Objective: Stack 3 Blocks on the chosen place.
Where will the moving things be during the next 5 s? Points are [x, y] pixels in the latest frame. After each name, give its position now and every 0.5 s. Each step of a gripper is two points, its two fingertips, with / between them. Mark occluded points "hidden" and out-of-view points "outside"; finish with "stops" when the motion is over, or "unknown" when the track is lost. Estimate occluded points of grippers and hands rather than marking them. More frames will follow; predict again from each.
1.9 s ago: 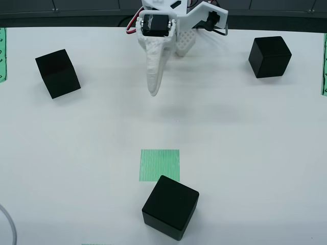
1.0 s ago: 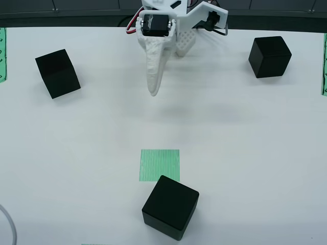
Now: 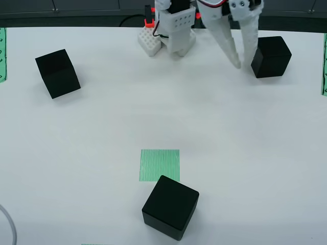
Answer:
black cube: [270, 57] [270, 57] [270, 57] [270, 57] [270, 57] [270, 57] [270, 57] [271, 58] [266, 57] [263, 64] [238, 81]
white robot gripper: [239, 67]/[246, 68] [255, 27]/[275, 20] [245, 42]/[271, 29] [252, 45]/[278, 30] [253, 43]/[281, 32] [253, 45]/[285, 36] [257, 53]/[291, 43] [259, 57]/[292, 48] [253, 57]/[287, 50] [246, 64]/[286, 56] [217, 78]/[264, 74]

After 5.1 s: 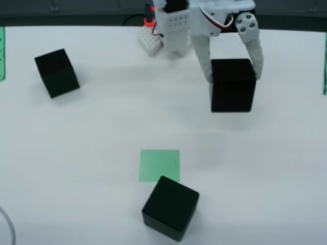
black cube: [232, 85] [185, 111] [150, 135] [148, 148] [152, 154] [156, 153] [157, 149] [159, 145] stops
white robot gripper: [211, 82]/[258, 78] [162, 107]/[210, 106] [128, 132]/[175, 132] [127, 145]/[173, 145] [130, 152]/[176, 151] [134, 152]/[179, 152] [136, 148]/[182, 148] [138, 148]/[186, 150] [138, 157]/[193, 165] [148, 166]/[201, 182] [146, 178]/[199, 195]

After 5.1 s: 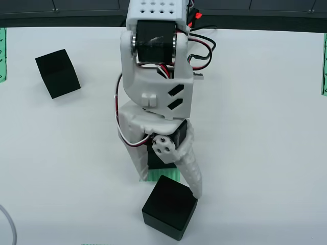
black cube: [170, 208] [171, 209] [177, 213] [169, 187] [158, 124] [161, 112] [157, 120] [156, 126] stops
white robot gripper: [145, 180]/[198, 198] [151, 191]/[205, 209] [157, 199]/[205, 215] [148, 174]/[198, 183] [133, 109]/[191, 113] [138, 101]/[190, 103] [136, 110]/[185, 113] [134, 115]/[184, 118] [128, 108]/[186, 110] [112, 79]/[171, 81] [62, 45]/[87, 63]

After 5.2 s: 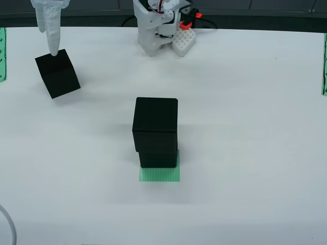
black cube: [58, 73] [58, 73] [58, 73] [56, 75] [55, 78] [63, 76] [80, 73] [102, 78] [125, 82] [139, 87] [146, 91]
white robot gripper: [42, 32]/[54, 55] [44, 42]/[52, 66] [50, 52]/[58, 76] [56, 58]/[67, 82] [54, 63]/[65, 86] [60, 62]/[74, 82] [72, 60]/[93, 76] [87, 62]/[124, 76] [102, 64]/[154, 77] [113, 70]/[170, 80] [121, 77]/[177, 85]

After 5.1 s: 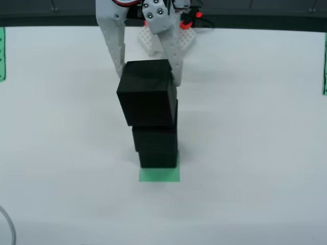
white robot gripper: [122, 78]/[178, 86] [124, 79]/[185, 84] [123, 74]/[188, 76] outside outside outside [153, 72]/[152, 74] [157, 91]/[156, 93] [158, 95]/[157, 97] stops

